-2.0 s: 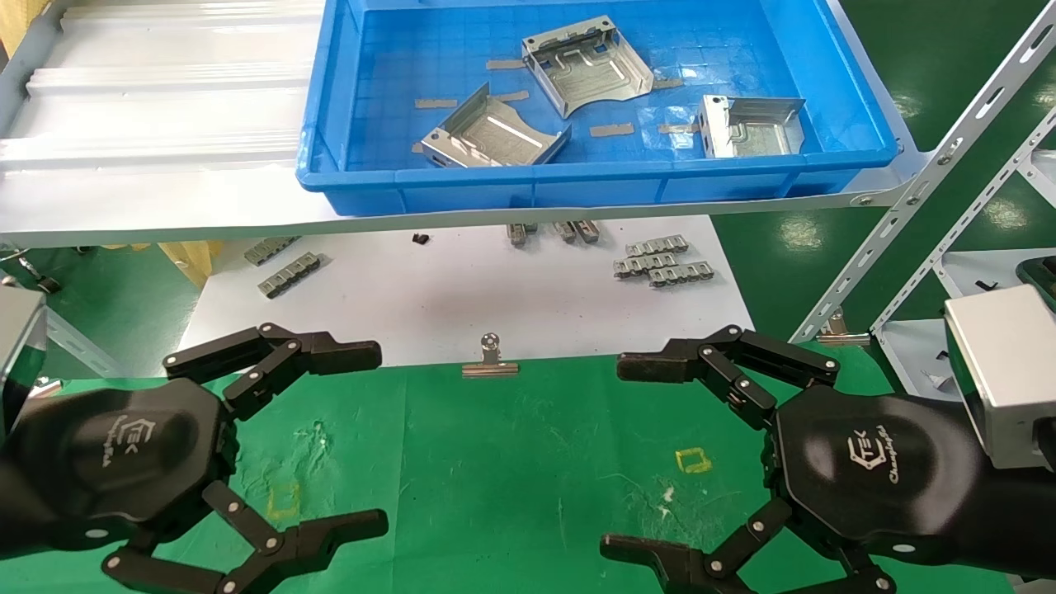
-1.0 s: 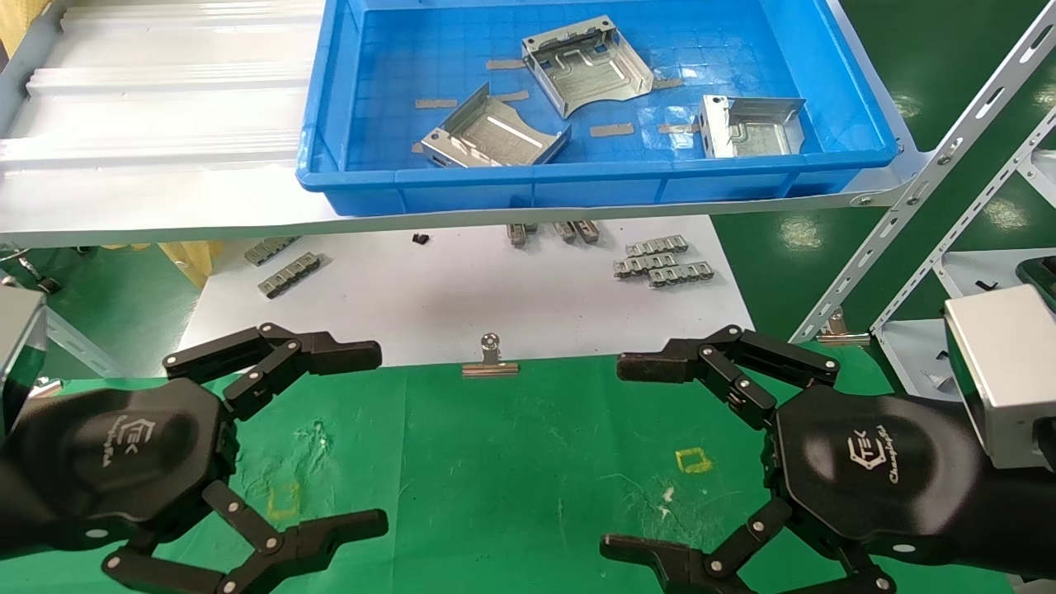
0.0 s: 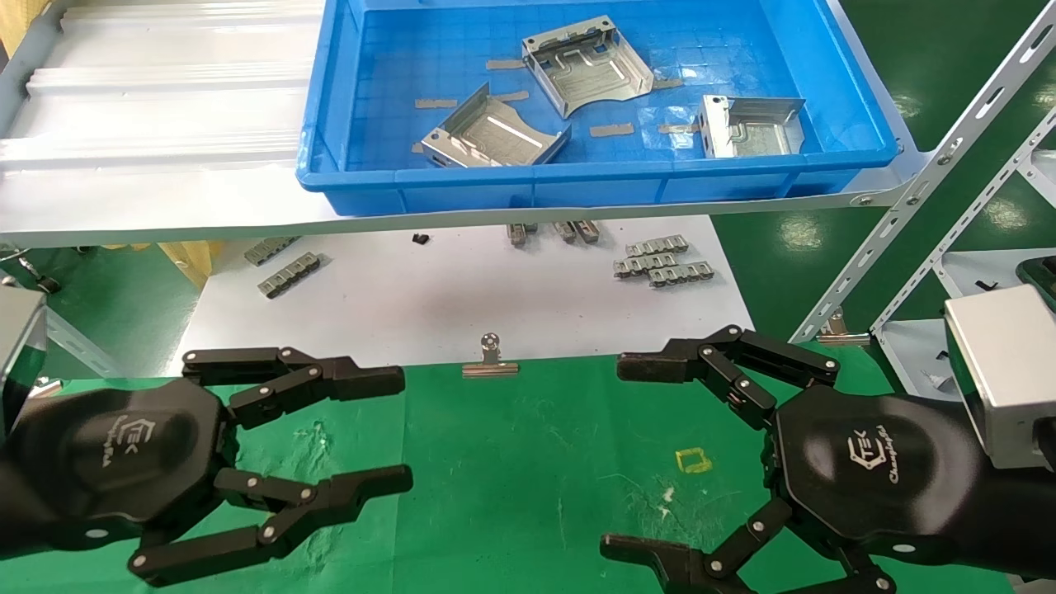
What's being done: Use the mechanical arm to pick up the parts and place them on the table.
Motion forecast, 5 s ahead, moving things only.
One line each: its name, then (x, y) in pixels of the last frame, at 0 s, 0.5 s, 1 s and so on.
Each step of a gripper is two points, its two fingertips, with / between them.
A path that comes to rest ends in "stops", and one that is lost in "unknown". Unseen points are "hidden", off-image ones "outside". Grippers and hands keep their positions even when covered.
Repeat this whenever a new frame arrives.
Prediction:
silver sheet-metal bracket: (586, 64) (586, 64) (586, 64) (586, 64) (586, 64) (586, 64) (586, 64) (584, 35) (626, 133) (672, 253) (688, 336)
robot's left gripper: (402, 483)/(403, 382) (413, 446)/(413, 411) (414, 432)/(414, 424) (414, 432)/(414, 424) (414, 440)/(414, 417) (407, 470)/(407, 391) (389, 505)/(392, 367) (382, 516)/(386, 360) stops
robot's right gripper: (623, 567)/(625, 415) (605, 491)/(618, 358) (532, 130)/(585, 78) (512, 92)/(566, 55) (519, 96)/(568, 68) (527, 93)/(555, 79) (535, 97)/(543, 92) (538, 86)/(540, 84) (579, 182)/(581, 178) (665, 365)/(665, 360) (736, 521)/(735, 515)

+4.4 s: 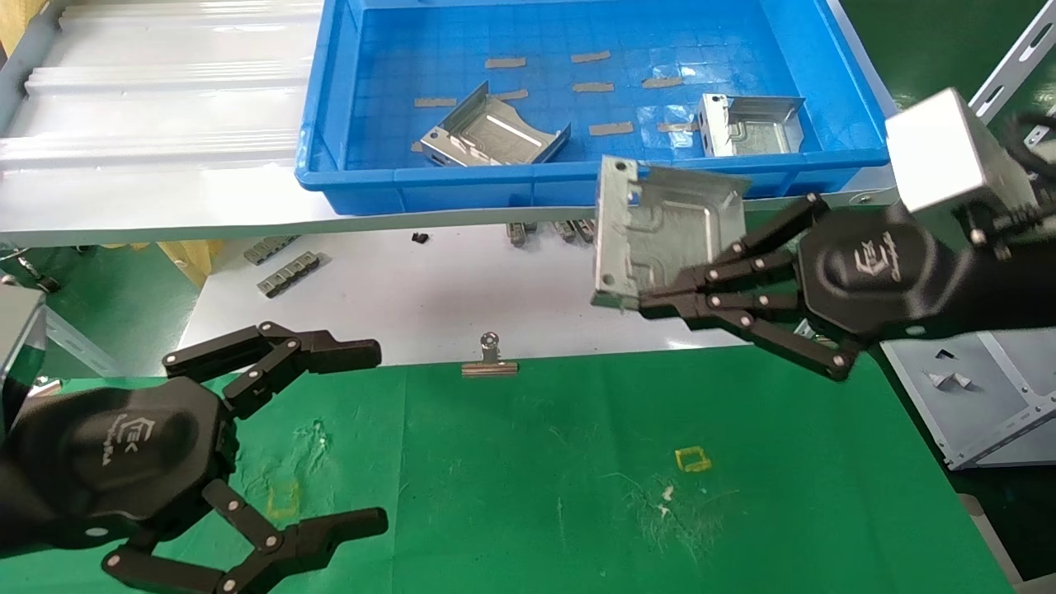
silver sheet-metal bracket: (668, 236) (685, 319) (701, 402) (713, 463) (704, 440) (693, 439) stops
robot's right gripper: (652, 331)/(651, 326) (722, 494)/(721, 488) (747, 560)/(746, 555) (719, 535)/(718, 531) (710, 515)/(709, 512) (709, 507)/(706, 494) (682, 496)/(677, 455) (670, 512)/(665, 440) (629, 517)/(629, 427) (608, 513)/(613, 412) (610, 527)/(616, 405)

